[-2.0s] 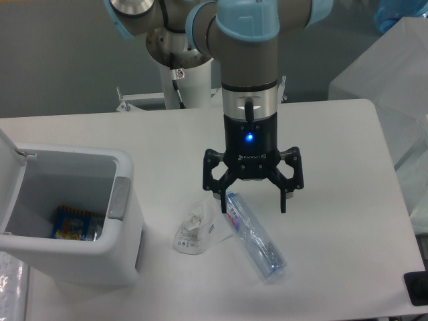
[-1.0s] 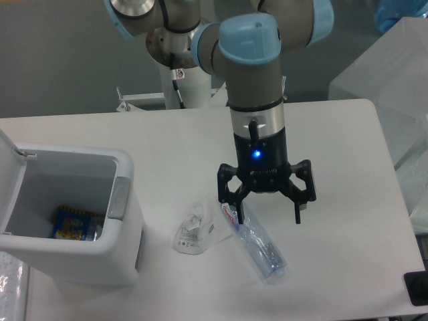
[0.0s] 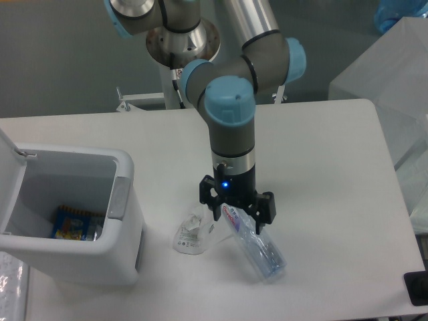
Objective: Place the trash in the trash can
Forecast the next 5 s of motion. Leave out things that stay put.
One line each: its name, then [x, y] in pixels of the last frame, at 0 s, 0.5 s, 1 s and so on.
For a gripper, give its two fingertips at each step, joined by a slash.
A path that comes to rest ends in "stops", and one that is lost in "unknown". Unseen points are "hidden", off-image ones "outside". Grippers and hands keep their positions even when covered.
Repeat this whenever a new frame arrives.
white plastic wrapper: [199, 229] [199, 229] [199, 229] [199, 229] [197, 236] [197, 240] [204, 251] [224, 273] [215, 262] [151, 229] [91, 211]
gripper: [258, 230]/[220, 217] [228, 227]/[198, 210] [219, 224]/[190, 207] [219, 225]/[190, 208] [212, 223]/[196, 214] [207, 221]/[201, 217] [210, 228]/[205, 225] [226, 250]/[219, 248] [218, 240]/[208, 238] [165, 210]/[153, 207] [104, 189]/[93, 185]

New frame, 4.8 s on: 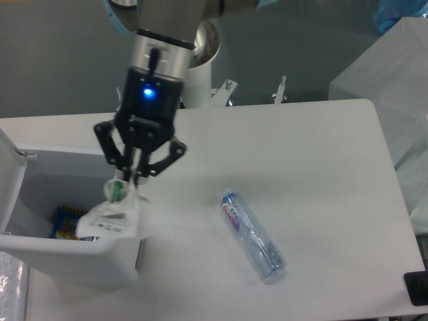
white plastic wrapper: [115, 214] [61, 208] [69, 215] [74, 219] stops
gripper: [133, 196]/[122, 193] [80, 191]/[69, 187] [81, 195]/[44, 178] [123, 193]/[71, 175] [243, 209]/[196, 207] [287, 242]/[244, 247] [288, 247]/[249, 253] [287, 245]/[251, 254] [293, 258]/[258, 269] [292, 261]/[258, 274] [290, 264]/[256, 277]

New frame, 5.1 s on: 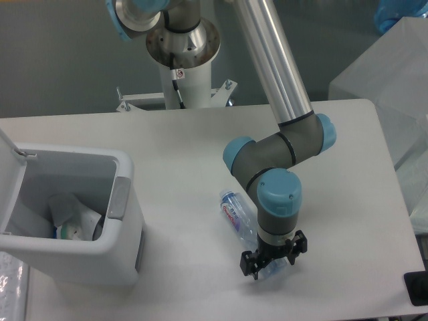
clear plastic bottle: [253, 236] [253, 236] [253, 236] [253, 235] [252, 235] [253, 235] [257, 241] [264, 251] [249, 254] [186, 224] [95, 202]
gripper: [290, 263]/[256, 277] [293, 261]/[259, 275] [292, 262]/[260, 277] [290, 262]/[260, 275] [283, 265]/[258, 276] [282, 265]/[259, 274] [282, 265]/[260, 275] [302, 284]/[277, 294] [289, 301]/[253, 307] [223, 267]/[175, 268] [113, 240]/[59, 235]

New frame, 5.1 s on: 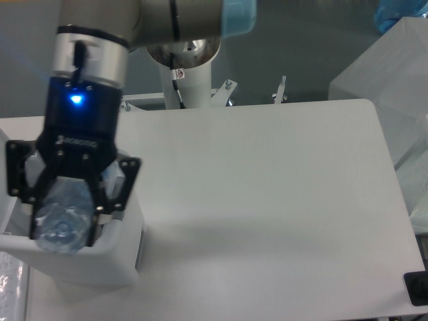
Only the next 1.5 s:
clear plastic bottle: [75, 199] [43, 211] [51, 213] [84, 219]
gripper: [92, 240]/[38, 234] [50, 245]/[0, 237] [54, 244]/outside [64, 235]/[13, 226]

